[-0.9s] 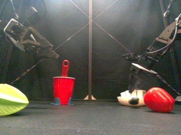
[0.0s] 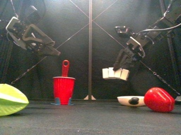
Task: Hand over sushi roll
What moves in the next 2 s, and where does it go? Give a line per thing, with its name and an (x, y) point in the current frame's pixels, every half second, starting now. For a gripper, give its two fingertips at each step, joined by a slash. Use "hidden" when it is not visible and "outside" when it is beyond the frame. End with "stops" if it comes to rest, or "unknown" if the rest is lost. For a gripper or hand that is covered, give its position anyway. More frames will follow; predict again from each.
white segmented sushi roll: (116, 74) (101, 58) (92, 54) (91, 54) (91, 55)
left gripper: (55, 43)/(60, 54) (66, 43)/(70, 54) (76, 45)/(78, 55) (85, 49)/(83, 56) (87, 52)/(85, 56)
right gripper: (114, 70)/(116, 73) (100, 54)/(102, 57) (91, 49)/(93, 53) (90, 50)/(92, 53) (90, 50)/(91, 54)

